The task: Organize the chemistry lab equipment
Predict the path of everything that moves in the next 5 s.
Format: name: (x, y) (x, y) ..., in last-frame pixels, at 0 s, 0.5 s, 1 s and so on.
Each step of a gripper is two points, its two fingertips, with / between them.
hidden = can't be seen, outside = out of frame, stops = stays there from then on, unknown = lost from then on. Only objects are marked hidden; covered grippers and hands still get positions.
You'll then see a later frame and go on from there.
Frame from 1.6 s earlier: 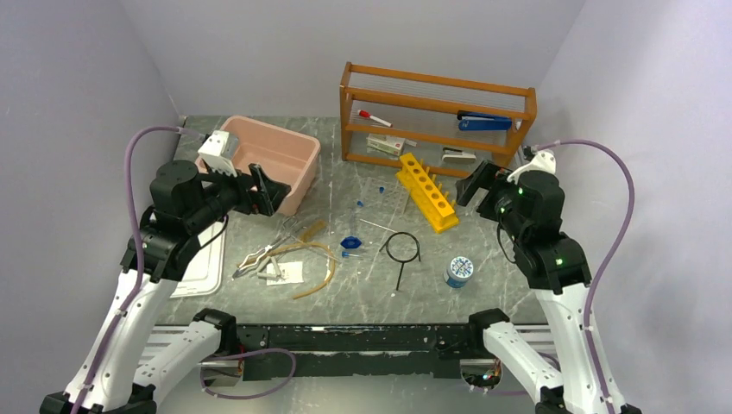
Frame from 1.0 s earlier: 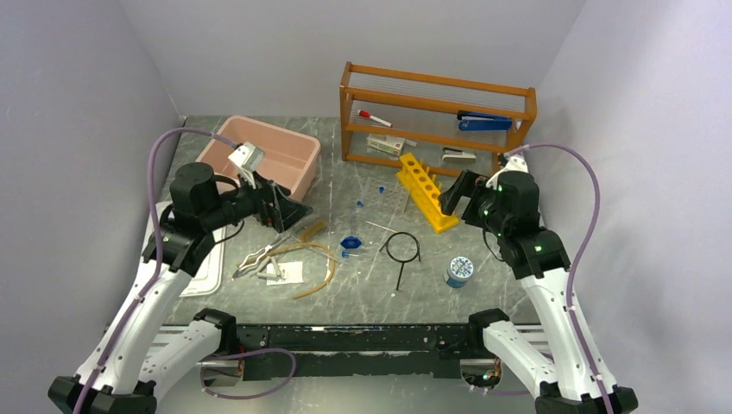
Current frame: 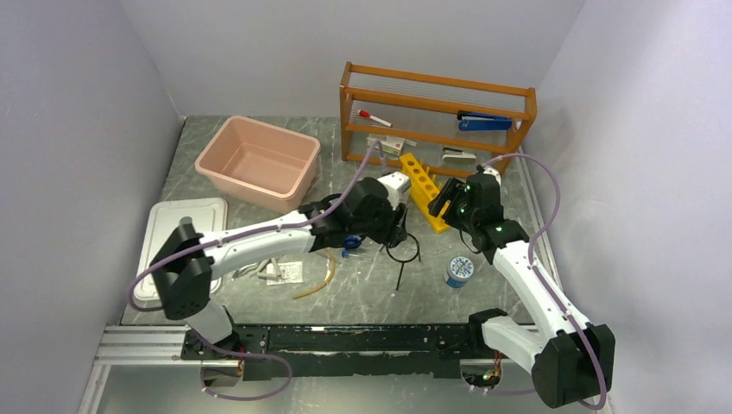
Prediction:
black wire tripod stand: (401, 254) (401, 250) (400, 247) (386, 220) (300, 141) (251, 130) (245, 137) (243, 142) (245, 146) (248, 144) (241, 143)
robot's left gripper: (394, 228)/(407, 237) (389, 234)/(400, 243) (394, 239)/(395, 240) (388, 211)/(389, 212) (269, 114)/(270, 114) (233, 137)/(234, 137) (225, 122)/(226, 122) (221, 137)/(222, 136) (233, 147)/(235, 147) (230, 145)/(232, 144) (227, 144)/(228, 143)
robot's right gripper: (430, 204)/(451, 215) (429, 207)/(450, 217) (430, 204)/(450, 215) (428, 202)/(448, 212) (421, 196)/(441, 205) (418, 196)/(437, 205) stops

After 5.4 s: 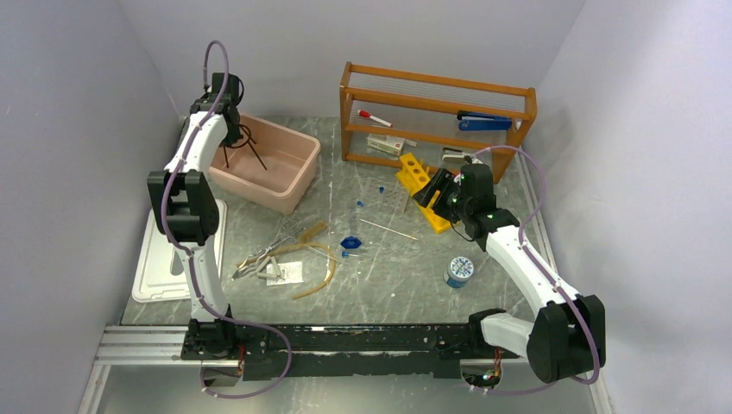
black wire tripod stand: (240, 143) (240, 149) (240, 149) (240, 149) (241, 149) (247, 151) hidden hidden hidden (253, 153) (253, 153)
graduated cylinder with blue base: (351, 231) (351, 231) (351, 231) (351, 231) (351, 231) (351, 231) (351, 229) (354, 225) (343, 205) (327, 191) (320, 184)
robot's left gripper: (224, 145)/(225, 145) (221, 147)/(229, 146) (218, 141)/(234, 137) (277, 145)/(300, 146) (305, 168)/(324, 169) (314, 170)/(331, 171) (290, 165)/(311, 168) (286, 185)/(307, 187) (296, 179)/(316, 180) (316, 174)/(326, 174) (321, 174)/(323, 173)
robot's right gripper: (414, 196)/(432, 206) (414, 196)/(432, 206) (414, 195)/(432, 205) (390, 203)/(410, 209) (375, 215)/(396, 218) (355, 217)/(370, 218) (347, 225)/(361, 223) (350, 228)/(355, 227) (339, 199)/(344, 198) (318, 192)/(321, 190) (315, 192)/(319, 189)

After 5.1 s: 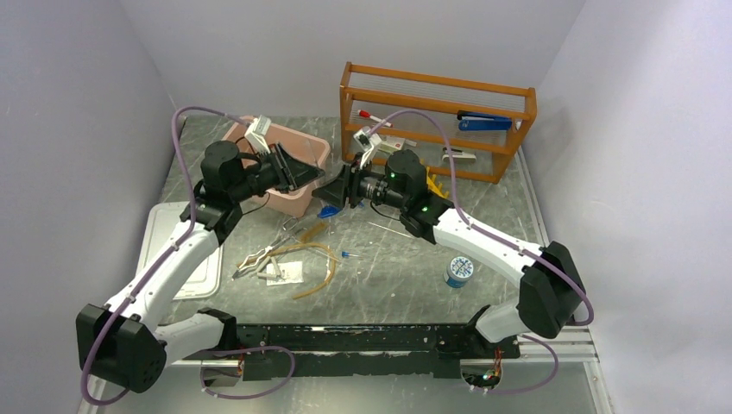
graduated cylinder with blue base: (319, 183) (298, 152) (279, 161) (277, 174) (279, 184) (278, 183) (277, 186) (274, 191) (274, 192) hidden hidden
robot's left gripper: (320, 171)/(323, 171) (295, 138)/(298, 136) (257, 151)/(260, 147) (265, 170)/(267, 166) (265, 184)/(267, 180) (265, 183)/(266, 179) (261, 184)/(265, 176) (254, 175)/(261, 163) (247, 151)/(258, 140) (261, 167)/(281, 165) (266, 168)/(291, 170)
robot's right gripper: (313, 192)/(321, 186) (338, 171)/(355, 163) (345, 178)/(362, 171) (346, 183)/(364, 176) (347, 182)/(365, 176) (348, 186)/(366, 181) (350, 185)/(368, 180) (352, 186)/(371, 182) (366, 209)/(389, 203) (382, 226)/(398, 219) (386, 234)/(401, 226)

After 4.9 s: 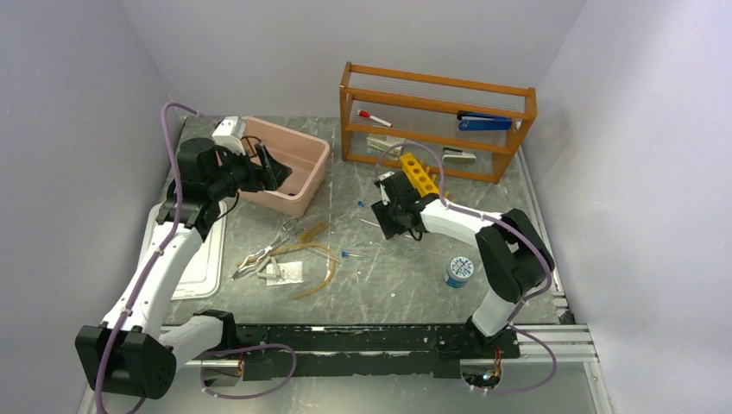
long glass test tube: (389, 229) (390, 234) (390, 234) (374, 211) (361, 169) (357, 164) (359, 163) (363, 163) (368, 172) (391, 167) hidden
robot's left gripper: (265, 168)/(290, 170) (269, 166)/(292, 169) (260, 161)/(287, 162) (263, 159)/(287, 162) (319, 168)/(336, 177) (353, 185)/(361, 194) (363, 186)/(364, 189) (358, 190)/(360, 194) (354, 190)/(359, 201) (321, 168)/(345, 185) (319, 172)/(344, 190)
robot's right gripper: (386, 232)/(402, 224) (384, 236)/(392, 231) (369, 228)/(377, 222) (369, 218)/(373, 215) (356, 159)/(361, 157) (354, 153)/(358, 153) (357, 155)/(366, 154) (362, 151)/(372, 152) (362, 160)/(366, 160) (394, 134)/(400, 134) (436, 144)/(442, 144)

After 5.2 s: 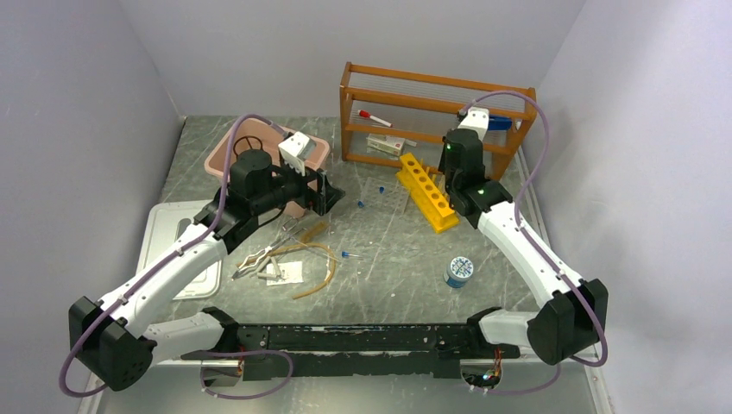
robot's left gripper: (320, 174)/(344, 192) (321, 175)/(345, 192) (321, 176)/(345, 193) (322, 177)/(345, 194) (322, 177)/(345, 194) (322, 178)/(345, 194) (323, 178)/(346, 195) (321, 178)/(346, 194) (308, 175)/(335, 187) (276, 168)/(309, 171) (263, 169)/(297, 170)
robot's right gripper: (450, 150)/(457, 152) (452, 161)/(459, 162) (456, 164)/(463, 166) (451, 173)/(457, 175) (456, 172)/(462, 173) (457, 180)/(463, 182) (454, 184)/(463, 187) (451, 165)/(479, 174) (411, 171)/(433, 169) (353, 238)/(367, 225) (351, 259)/(360, 246)

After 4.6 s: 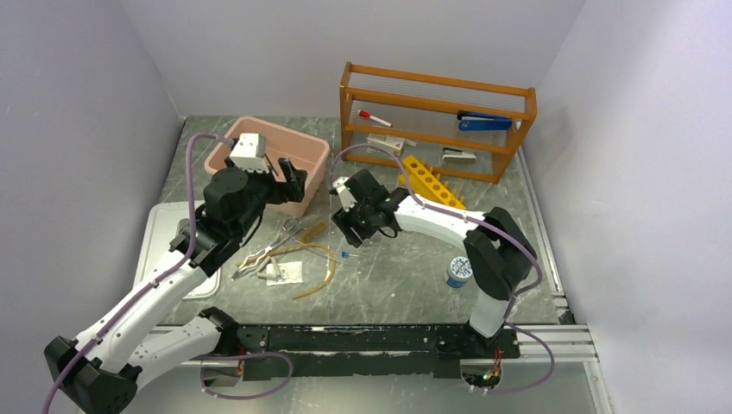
small blue-capped tube: (352, 254) (350, 247) (348, 241) (345, 213) (347, 178) (349, 172) (349, 175) hidden hidden hidden hidden
robot's left gripper: (271, 168)/(305, 170) (262, 169)/(296, 170) (262, 170)/(296, 171) (290, 169)/(319, 178) (322, 176)/(340, 189) (344, 183)/(349, 187) (347, 191)/(348, 192) (344, 197)/(345, 198) (336, 189)/(348, 205) (322, 181)/(341, 195) (322, 181)/(341, 195)
robot's right gripper: (349, 242)/(362, 229) (351, 258)/(359, 247) (350, 249)/(351, 247) (346, 214)/(349, 212) (348, 167)/(351, 166) (345, 165)/(348, 164) (345, 167)/(354, 166) (348, 177)/(355, 177) (354, 175)/(356, 175) (397, 161)/(401, 159) (389, 178)/(391, 176)

